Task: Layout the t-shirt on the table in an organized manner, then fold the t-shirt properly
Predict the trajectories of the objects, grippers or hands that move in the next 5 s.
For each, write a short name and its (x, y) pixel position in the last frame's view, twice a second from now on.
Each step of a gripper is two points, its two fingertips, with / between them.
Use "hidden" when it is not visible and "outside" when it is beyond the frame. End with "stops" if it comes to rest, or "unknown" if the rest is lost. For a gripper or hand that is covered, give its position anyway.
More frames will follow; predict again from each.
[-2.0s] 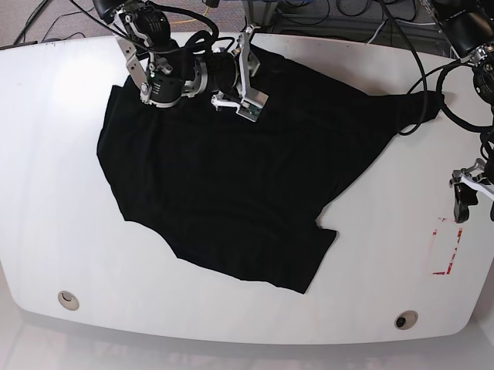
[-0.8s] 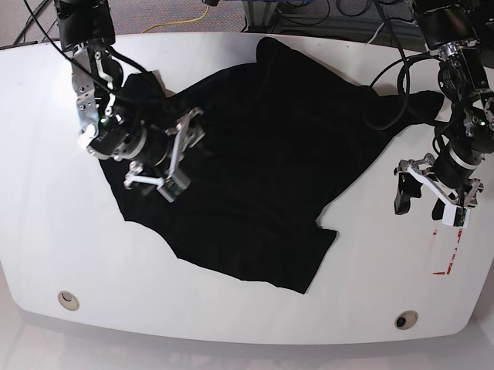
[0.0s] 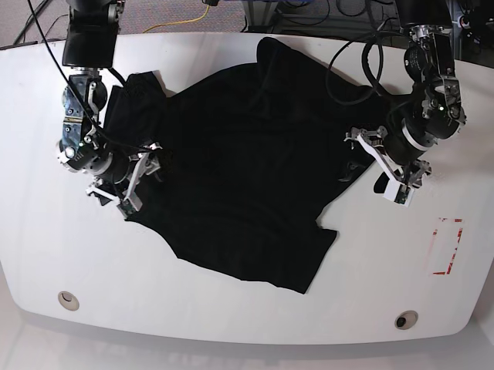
black t-shirt: (244, 160) (244, 160) (244, 160) (244, 160) (243, 160) (241, 160) (227, 164) (206, 169) stops
robot's left gripper: (374, 194)/(344, 184) (372, 193)/(347, 185) (374, 190)/(345, 180) (380, 189)/(351, 179) (381, 189)/(351, 179) (381, 189)/(352, 179) (379, 183)/(351, 173) (378, 173)/(350, 163) (352, 163)/(324, 155) (316, 142)/(290, 139) (322, 130)/(296, 133)
robot's right gripper: (163, 183)/(136, 198) (154, 213)/(126, 220) (124, 222)/(100, 222) (134, 209)/(110, 210) (147, 206)/(123, 208) (141, 204)/(140, 205) (108, 205)/(107, 205) (88, 200)/(87, 200) (97, 198)/(96, 198) (103, 199)/(102, 199) (103, 199)/(102, 199)

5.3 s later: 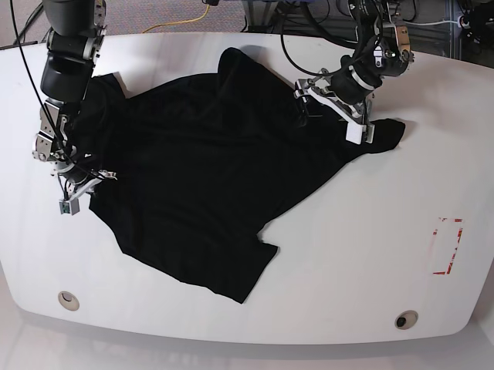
robot's left gripper: (323, 128)/(297, 129) (338, 126)/(312, 125) (364, 141)/(338, 143) (353, 138)/(327, 140) (341, 147)/(315, 149) (338, 142)/(313, 145) (326, 160)/(310, 163) (321, 152)/(307, 156) (318, 152)/(317, 152) (330, 155)/(330, 155) (342, 138)/(342, 138)
robot's right gripper: (103, 199)/(102, 199) (112, 200)/(111, 200) (115, 201)/(114, 201) (115, 201)/(114, 201) (115, 202)/(114, 202) (115, 202)/(114, 202) (115, 202)/(114, 202) (115, 202)/(114, 202) (115, 202)/(114, 202) (110, 205)/(108, 205) (108, 207)/(107, 207)

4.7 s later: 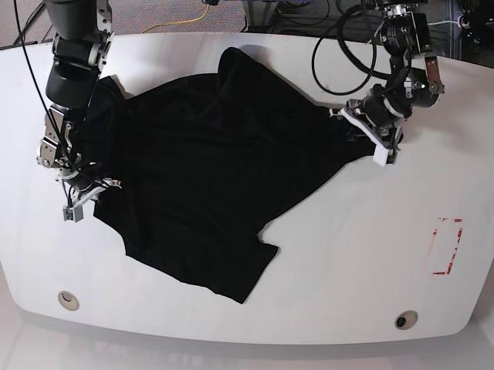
robot's left gripper: (344, 142)/(344, 142) (337, 136)/(337, 136) (341, 119)/(341, 119) (395, 103)/(395, 103) (363, 115)/(363, 115) (332, 128)/(312, 124) (300, 143)/(274, 129) (287, 162)/(269, 134) (298, 168)/(287, 137) (291, 144)/(286, 113) (293, 136)/(288, 105)

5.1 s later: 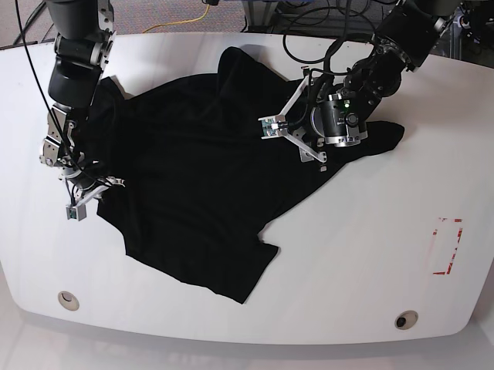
black t-shirt: (211, 168) (211, 168) (211, 167) (211, 167) (211, 167) (211, 167) (211, 167) (211, 167) (213, 167) (224, 165) (234, 167)
robot's left gripper: (293, 136)/(288, 105) (282, 124)/(279, 93) (283, 125)/(280, 94) (283, 117)/(281, 100) (296, 116)/(295, 99) (302, 115)/(301, 99) (306, 113)/(305, 97) (306, 103)/(306, 100) (309, 104)/(309, 103) (336, 89)/(336, 88) (372, 79)/(372, 78)
robot's right gripper: (111, 206)/(109, 205) (111, 206)/(110, 205) (111, 206)/(109, 205) (111, 206)/(109, 206) (110, 206)/(109, 206) (110, 206)/(109, 206) (111, 206)/(110, 206) (111, 207)/(110, 207) (111, 207)/(110, 207) (109, 214)/(108, 214) (103, 224)/(101, 224)

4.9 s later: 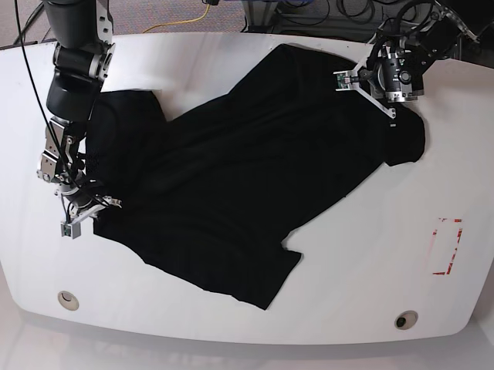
robot's left gripper: (370, 78)/(369, 78) (395, 80)/(395, 80) (411, 103)/(410, 103) (412, 148)/(411, 147) (403, 164)/(391, 157) (409, 163)/(376, 156) (397, 175)/(365, 172) (386, 167)/(359, 173) (363, 172)/(337, 176) (357, 172)/(345, 174) (374, 171)/(371, 171)
robot's right gripper: (104, 223)/(103, 223) (94, 224)/(93, 224) (96, 207)/(95, 206) (96, 206)/(95, 206) (103, 208)/(101, 207) (109, 210)/(107, 209) stops

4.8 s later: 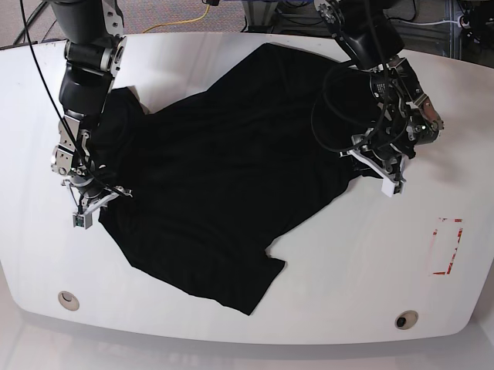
robot's left gripper: (360, 168)/(353, 169) (387, 167)/(386, 167) (396, 165)/(395, 165) (388, 158)/(365, 160) (371, 162)/(349, 162) (362, 164)/(339, 163) (367, 175)/(343, 172) (362, 165)/(339, 162) (358, 159)/(335, 157) (348, 156)/(345, 155) (354, 163)/(353, 163)

